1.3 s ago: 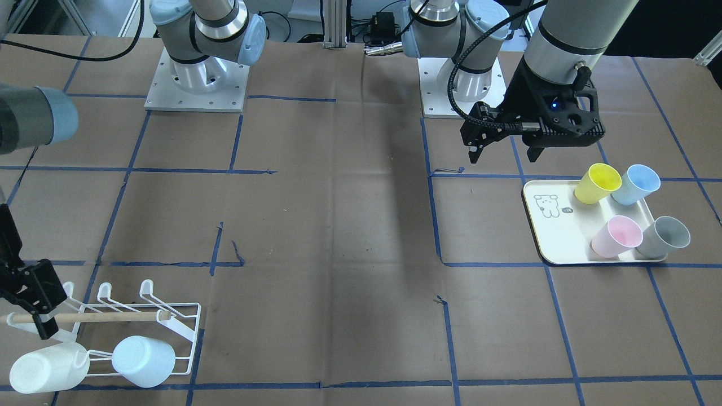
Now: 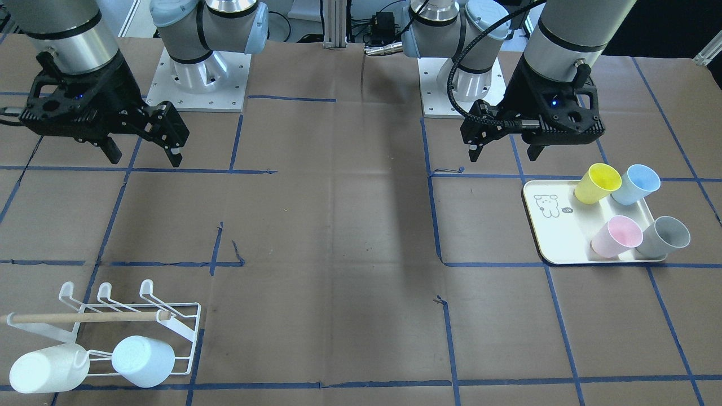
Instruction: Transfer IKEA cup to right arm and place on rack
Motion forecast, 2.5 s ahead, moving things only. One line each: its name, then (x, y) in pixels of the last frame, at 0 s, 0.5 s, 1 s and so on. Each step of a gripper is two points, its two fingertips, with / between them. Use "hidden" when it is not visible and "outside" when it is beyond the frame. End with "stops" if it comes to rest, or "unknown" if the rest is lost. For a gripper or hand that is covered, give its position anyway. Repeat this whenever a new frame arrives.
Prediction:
robot's right gripper: (180, 154)/(124, 150) (192, 134)/(136, 130) (206, 131)/(148, 128) stops

